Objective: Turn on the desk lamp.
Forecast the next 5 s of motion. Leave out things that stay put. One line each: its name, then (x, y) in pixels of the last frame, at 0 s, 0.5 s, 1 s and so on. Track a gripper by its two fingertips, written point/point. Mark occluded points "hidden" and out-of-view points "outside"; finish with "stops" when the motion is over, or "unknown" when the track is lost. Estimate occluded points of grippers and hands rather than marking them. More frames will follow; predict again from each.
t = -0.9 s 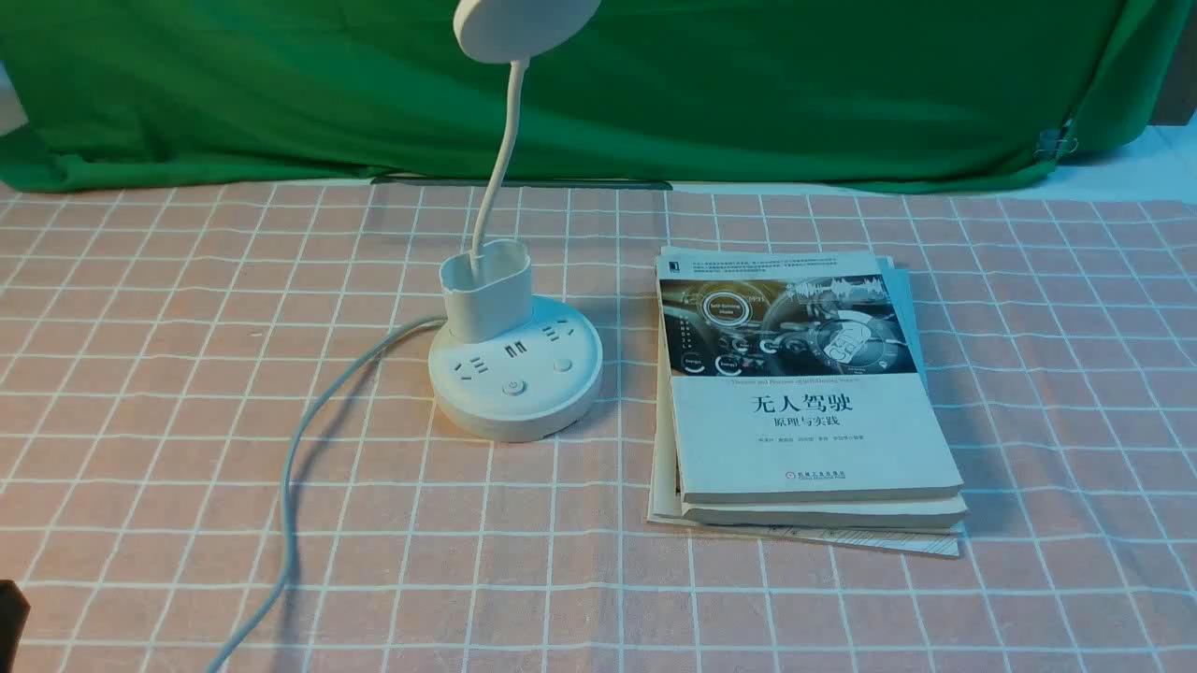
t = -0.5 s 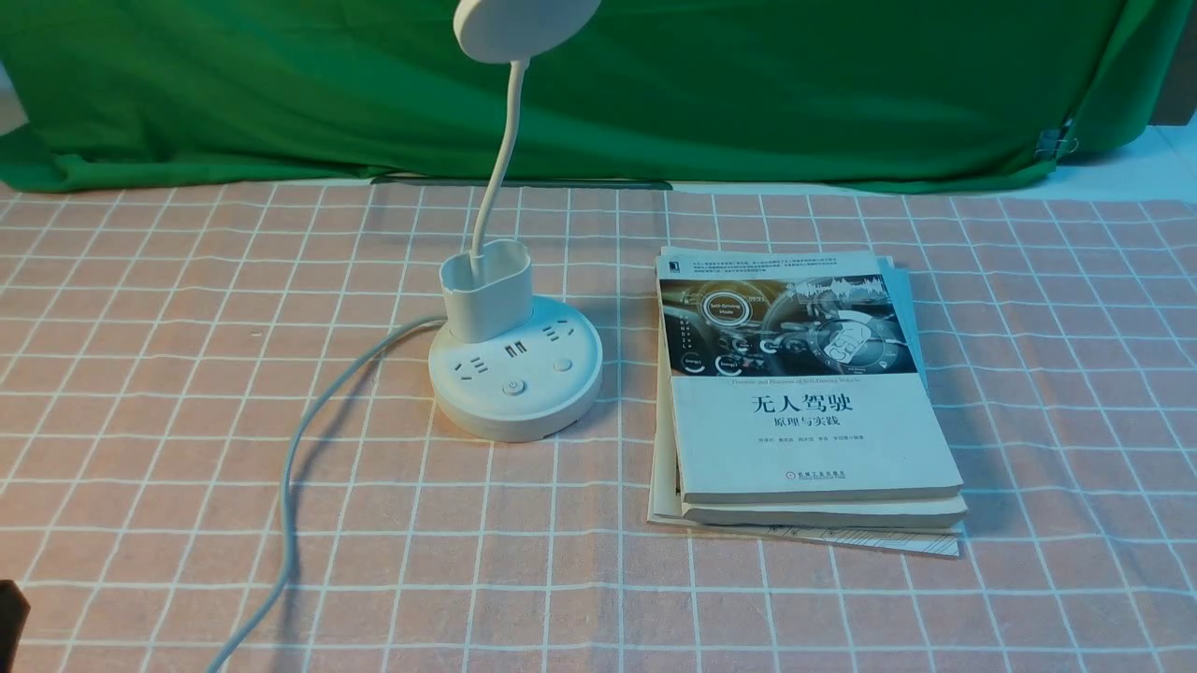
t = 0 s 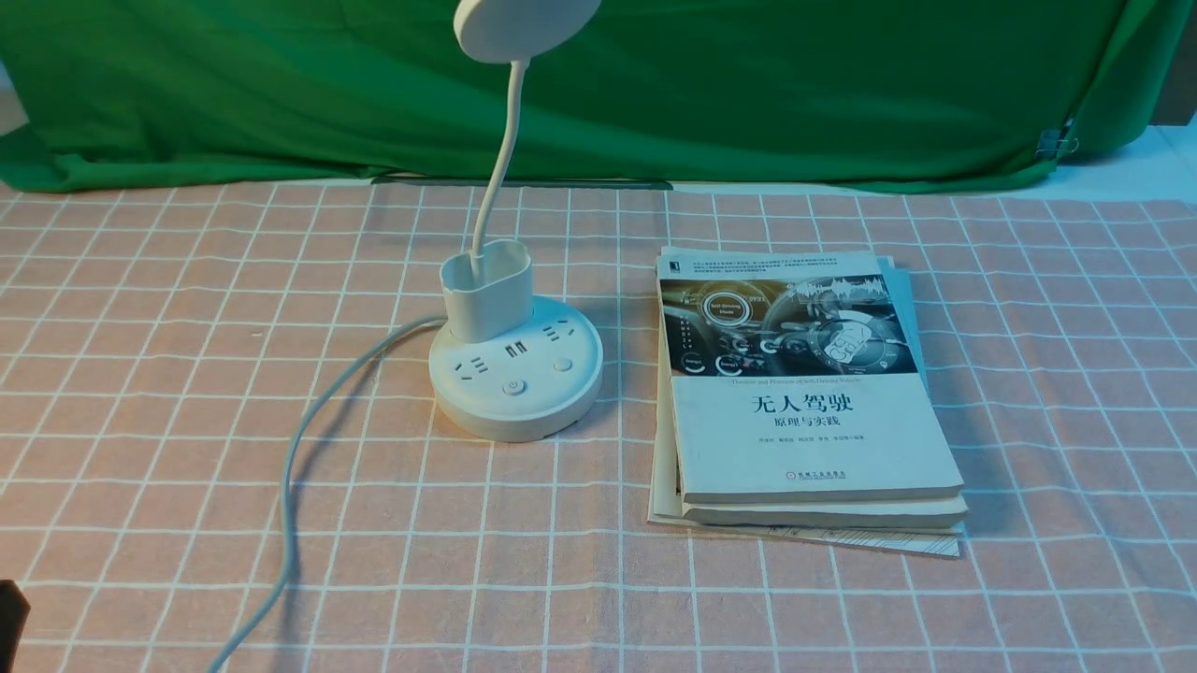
robot's left gripper: outside outside/(3, 588) outside outside (26, 317)/(31, 318) (484, 349)/(487, 350) (574, 346)/(576, 347) (576, 349)/(578, 350) (574, 358)/(576, 359) (572, 369)/(575, 370) (568, 322)/(570, 323)

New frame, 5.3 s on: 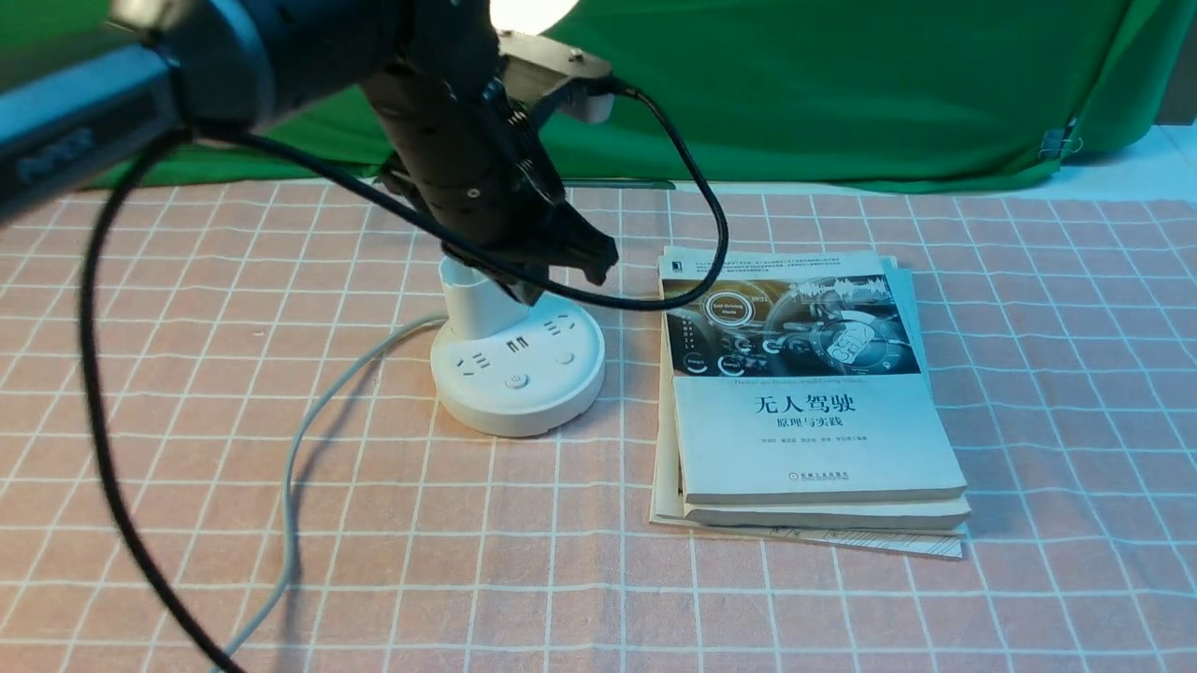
robot's left gripper: (526, 284)/(528, 285) (369, 421)/(372, 422) (102, 415)/(107, 417) outside outside outside outside stops

